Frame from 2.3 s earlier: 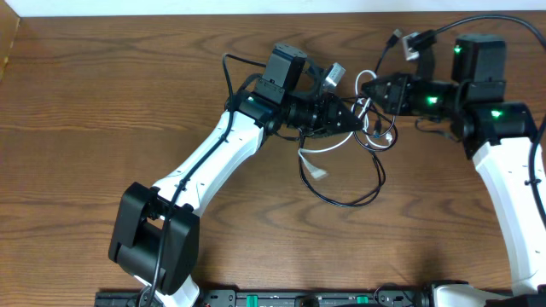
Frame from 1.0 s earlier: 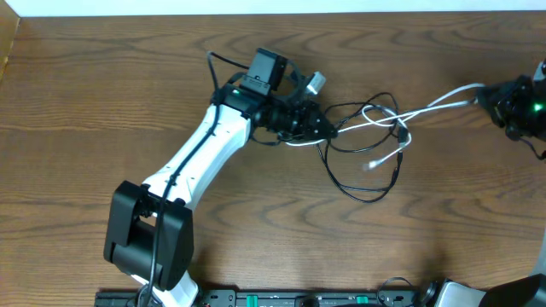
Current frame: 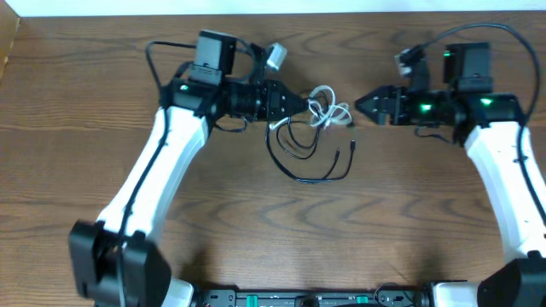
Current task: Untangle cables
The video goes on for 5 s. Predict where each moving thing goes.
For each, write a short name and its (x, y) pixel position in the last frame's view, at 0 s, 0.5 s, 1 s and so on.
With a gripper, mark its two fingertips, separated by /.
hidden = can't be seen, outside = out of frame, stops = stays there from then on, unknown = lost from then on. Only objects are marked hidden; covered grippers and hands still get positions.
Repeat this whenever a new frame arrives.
white cable: (324, 110) (318, 107) (327, 91) (336, 99) (357, 111) (342, 123) (338, 122) (334, 122) (340, 116) (348, 107) (358, 99)
black cable: (305, 150) (305, 153) (310, 152) (323, 151) (331, 148) (326, 156) (316, 158) (306, 160) (314, 155) (325, 149) (324, 149)
robot's left gripper: (308, 105)/(308, 105) (311, 92)/(312, 92) (316, 90)/(316, 90) (288, 72)/(289, 71) (273, 65)/(273, 65) (239, 101)/(240, 100) (208, 120)/(210, 120) (202, 123)/(219, 119) (263, 104)/(277, 105) (312, 107)/(326, 114) (328, 116)/(342, 124)
robot's right gripper: (354, 104)/(376, 105) (330, 108)/(348, 109) (337, 112)/(342, 114) (371, 129)/(371, 129) (374, 130)/(374, 130) (365, 114)/(381, 116) (354, 116)/(372, 118) (345, 119)/(345, 119) (360, 69)/(360, 69) (363, 80)/(363, 80) (372, 72)/(372, 72)

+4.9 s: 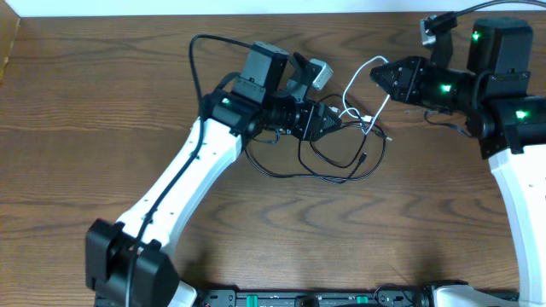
white cable: (358, 99) (358, 99) (354, 108) (346, 108) (321, 112) (316, 109) (308, 107) (301, 107) (299, 109) (301, 101) (298, 96)
black cable: (325, 149) (321, 149) (318, 151) (306, 153) (303, 159) stops
robot's left gripper: (327, 115)/(341, 123) (337, 116)/(350, 123) (333, 119)/(334, 120) (316, 86)/(317, 86) (313, 78)/(315, 79) (323, 59)/(324, 60) (312, 47)/(313, 48) (312, 49)/(313, 50) (312, 50)/(313, 51) (298, 42)/(299, 42) (302, 29)/(303, 28)
robot's right gripper: (372, 73)/(372, 73) (370, 74)/(370, 74) (381, 86)/(381, 86) (410, 102)/(410, 102) (375, 106)/(403, 112) (354, 107)/(379, 106) (331, 111)/(350, 106) (314, 119)/(323, 114) (307, 108)/(307, 108) (328, 101)/(328, 101) (306, 114)/(310, 113)

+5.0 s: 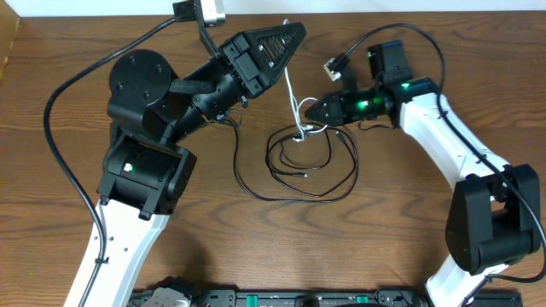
white cable: (298, 96) (303, 92) (304, 85) (304, 78) (306, 96) (305, 136) (307, 136) (307, 136) (309, 132) (312, 126) (320, 123)
black cable: (301, 162) (302, 162) (307, 163) (310, 160) (315, 159) (310, 165) (310, 165) (310, 165) (312, 162) (315, 155) (319, 154)
robot's left gripper: (302, 29)/(303, 28) (298, 29)/(299, 28) (281, 17)/(282, 16) (274, 9)/(274, 8) (264, 43)/(265, 43) (267, 94)/(283, 87) (271, 98)/(287, 93) (272, 102)/(288, 96) (268, 101)/(286, 96) (267, 101)/(284, 96) (278, 100)/(294, 98)
robot's right gripper: (306, 114)/(310, 113) (320, 119)/(333, 120) (340, 121)/(362, 125) (357, 125)/(392, 134) (366, 124)/(387, 130) (342, 132)/(352, 134) (335, 121)/(348, 125) (336, 119)/(343, 122) (334, 119)/(335, 119) (324, 90)/(324, 90) (339, 87)/(339, 87)

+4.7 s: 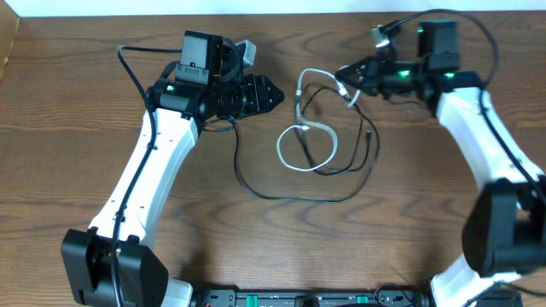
white cable: (313, 123) (325, 123) (337, 124) (347, 119) (356, 114) (373, 110) (403, 110) (415, 107) (414, 101) (404, 99) (318, 138)
black cable: (317, 153) (321, 155) (325, 158) (328, 159) (331, 161) (333, 161) (334, 162) (334, 162) (334, 162) (333, 160) (322, 159)
robot's left gripper: (267, 100)/(283, 96) (295, 96)/(312, 96) (307, 99)/(323, 98) (304, 107)/(321, 106) (358, 93)/(373, 96) (367, 104)/(382, 104) (351, 115)/(372, 121) (395, 113)/(415, 133) (402, 100)/(417, 111) (353, 112)/(354, 112) (317, 67)/(319, 68)
robot's right gripper: (338, 77)/(338, 77) (341, 86)/(341, 86) (345, 77)/(345, 77) (375, 70)/(375, 70) (385, 72)/(385, 72) (398, 67)/(398, 67) (457, 49)/(457, 49) (452, 55)/(452, 55) (448, 59)/(448, 59) (450, 75)/(450, 75) (442, 84)/(446, 87)

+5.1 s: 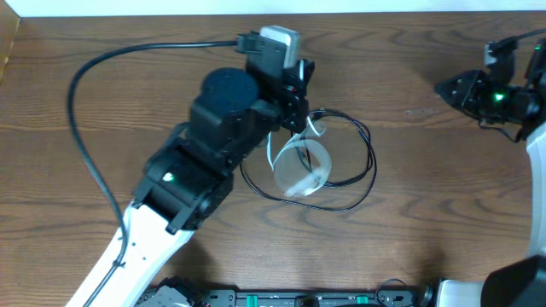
white cable: (298, 148) (293, 120) (285, 148) (301, 139) (301, 132) (297, 123) (295, 122) (291, 135) (320, 113) (370, 84) (444, 79)
robot's left gripper: (311, 62)/(313, 63) (313, 53)/(315, 54) (318, 70)/(320, 70) (331, 73)/(333, 74) (338, 74)/(340, 74) (331, 66)/(333, 66) (321, 63)/(322, 63) (323, 66)/(324, 66) (314, 65)/(332, 65) stops
robot's right gripper: (433, 86)/(440, 91) (381, 94)/(405, 94) (363, 96)/(375, 83) (317, 113)/(320, 90) (310, 96)/(312, 86) (314, 107)/(318, 84) (322, 111)/(317, 86) (300, 96)/(300, 96) (301, 64)/(301, 64) (371, 40)/(371, 40) outside

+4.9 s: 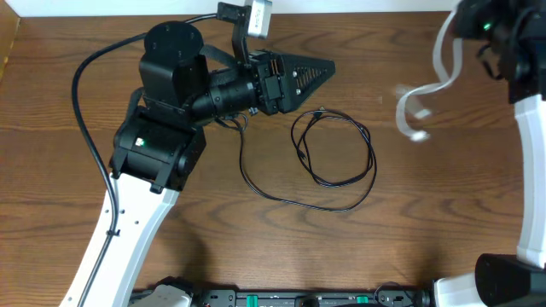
white cable: (431, 81) (495, 72) (490, 90) (484, 100) (500, 87) (522, 77) (531, 88) (535, 94) hidden hidden (543, 78)
robot's left gripper: (313, 61)/(333, 67) (313, 60)/(334, 64) (313, 60)/(334, 64) (313, 60)/(334, 64) (313, 60)/(334, 64) (315, 63)/(336, 64) (316, 64)/(337, 64) (291, 97)/(316, 94) (269, 130)/(284, 127) (227, 154)/(250, 149) (229, 171)/(250, 167)
robot's right gripper: outside (541, 18)/(541, 18) (534, 44)/(534, 44) (498, 103)/(498, 103) (540, 22)/(540, 22) outside outside (482, 79)/(511, 105) (404, 81)/(436, 94) (400, 90)/(432, 103) (398, 101)/(430, 112)

